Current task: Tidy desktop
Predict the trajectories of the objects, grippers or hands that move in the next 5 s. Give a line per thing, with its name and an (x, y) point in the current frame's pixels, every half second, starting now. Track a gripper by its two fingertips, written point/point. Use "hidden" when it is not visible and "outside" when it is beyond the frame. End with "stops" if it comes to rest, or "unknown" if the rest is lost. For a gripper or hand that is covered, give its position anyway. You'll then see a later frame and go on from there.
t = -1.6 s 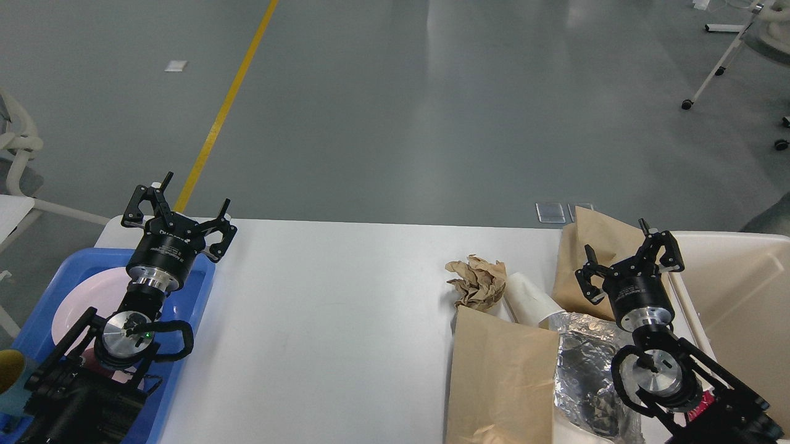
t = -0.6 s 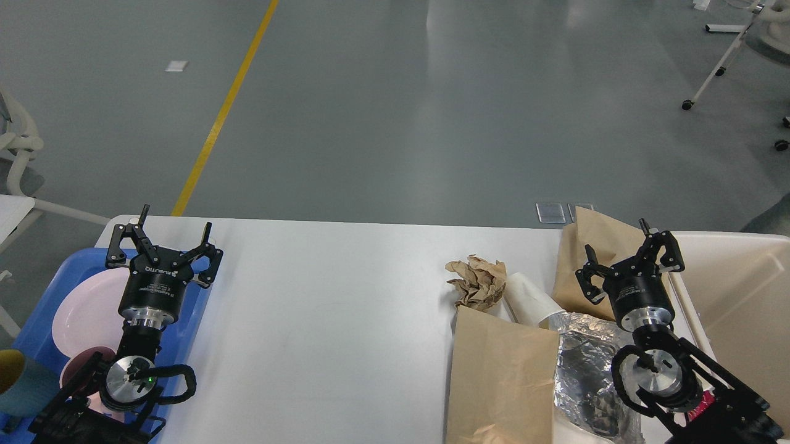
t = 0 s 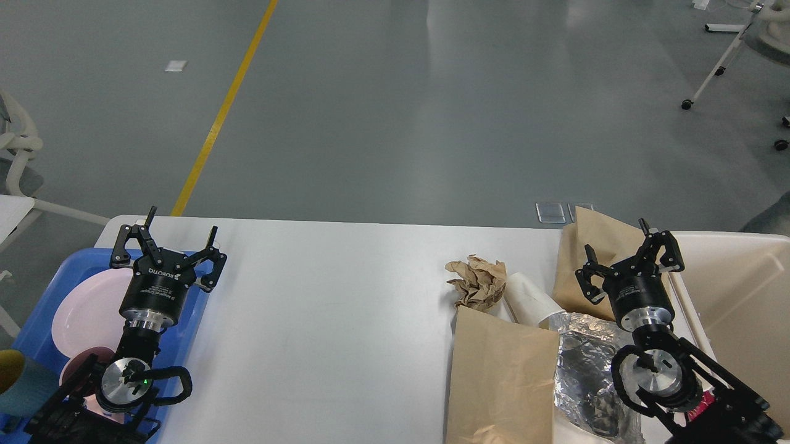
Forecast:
robot's right gripper: (642, 218)/(593, 241) (642, 218)/(593, 241) (684, 200)/(632, 223) (708, 183)/(653, 206) (696, 179)/(640, 202) (676, 181)/(624, 206) (680, 169)/(628, 196) (634, 159)/(619, 204) (543, 171)/(576, 200) (554, 235)/(623, 240) (556, 271)/(633, 280)

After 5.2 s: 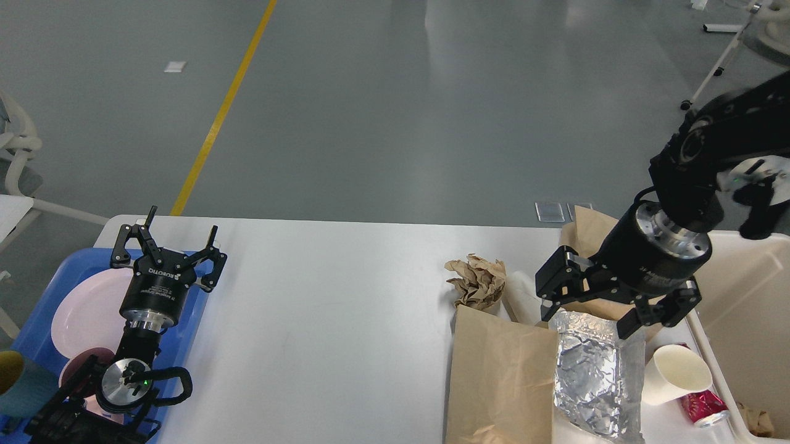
silver foil bag: (597, 376) (597, 376) (596, 379) (590, 393) (600, 400) (601, 399) stops
robot's right gripper: (543, 304)/(614, 319) (515, 373)/(571, 388) (494, 377)/(546, 390) (508, 395)/(508, 395) (525, 397)/(525, 397) (527, 388)/(527, 388) (506, 392)/(543, 400) (495, 341)/(555, 353) (533, 253)/(610, 266) (520, 271)/(587, 286) (503, 343)/(560, 359)

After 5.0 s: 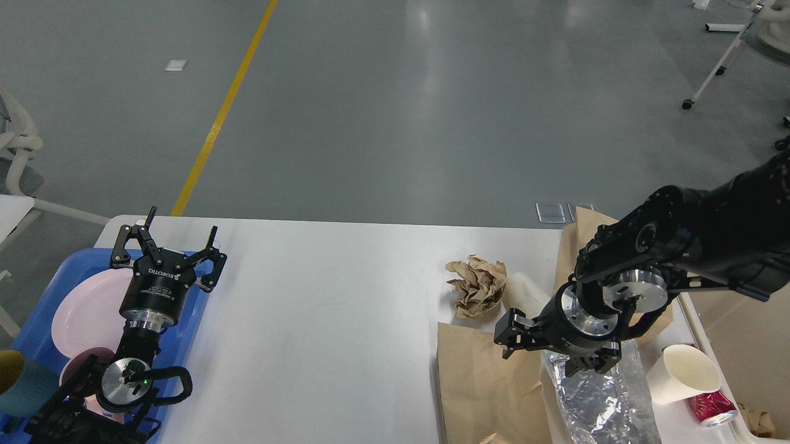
flat brown paper bag: (492, 393) (485, 395) (479, 396) (470, 397) (470, 388) (490, 354) (567, 250) (694, 230) (774, 258) (764, 319) (762, 349)
robot's right gripper: (502, 346)/(559, 362) (474, 384)/(524, 400) (476, 400)/(505, 409) (488, 416)/(488, 416) (482, 410)/(482, 410) (507, 355)/(507, 355) (583, 244)/(583, 244) (715, 215)/(715, 215) outside outside (788, 357)/(788, 357)

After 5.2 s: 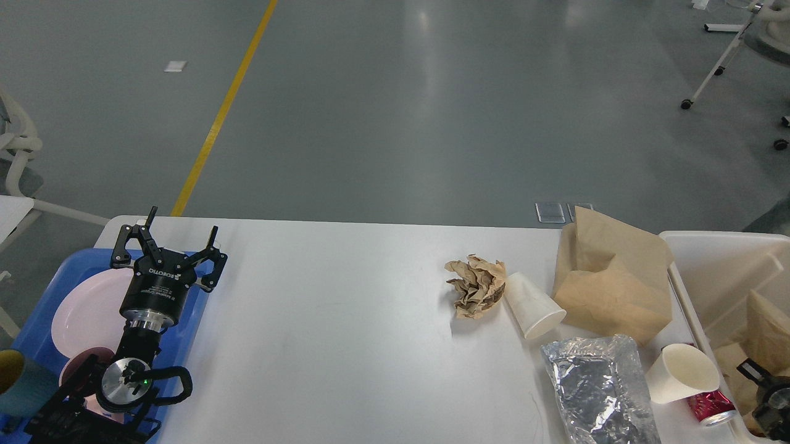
flat brown paper bag: (763, 353) (756, 368) (748, 376) (743, 372) (739, 368) stops
puffy creased brown paper bag: (614, 277) (614, 277) (614, 277) (614, 277) (614, 277) (614, 277) (614, 277) (614, 277) (614, 287) (606, 290) (593, 287)
robot's right gripper: (774, 372)/(774, 372) (766, 350)/outside (777, 334)/outside (745, 288)/outside (635, 238)/(705, 254) (621, 211)/(699, 226) (585, 221)/(652, 234) (585, 235)/(638, 249) (580, 269)/(629, 281) (597, 288)/(603, 289) (594, 293)/(594, 293)

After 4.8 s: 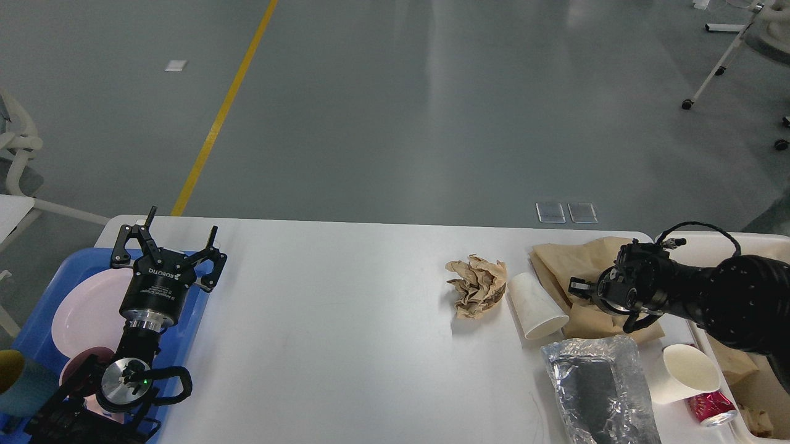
puffy creased brown paper bag: (596, 289) (589, 284) (610, 238) (623, 214) (640, 218) (709, 211) (769, 257) (786, 316) (767, 345) (751, 363) (756, 379)
robot's right gripper: (596, 293)/(596, 293) (595, 285)/(595, 285) (622, 228)/(622, 228) (636, 198)/(636, 198) (639, 205)/(639, 205) (714, 199)/(714, 199) outside outside (773, 363)/(773, 363) (761, 346)/outside (764, 324)/outside

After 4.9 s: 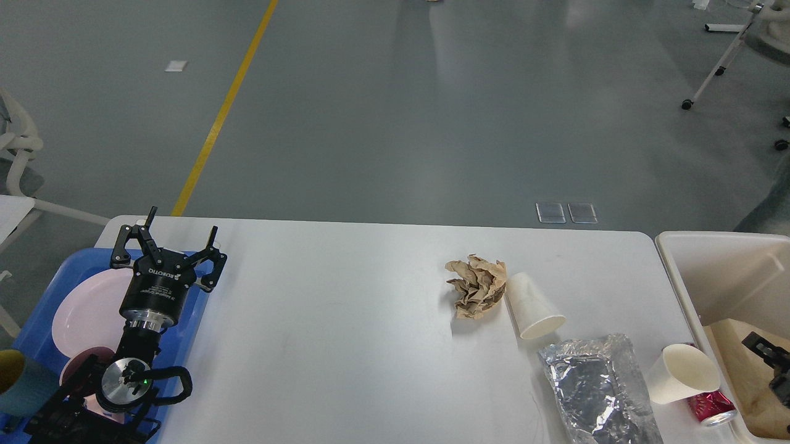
robot's right gripper: (767, 337)/outside (685, 260)/(743, 283) (618, 232)/(689, 242) (594, 267)/(669, 277) (581, 317)/(644, 330) (540, 400)/(593, 404) (526, 397)/(568, 402) (541, 398)/(557, 400) (550, 403)/(550, 403) (541, 408)/(541, 408) (536, 394)/(536, 394)

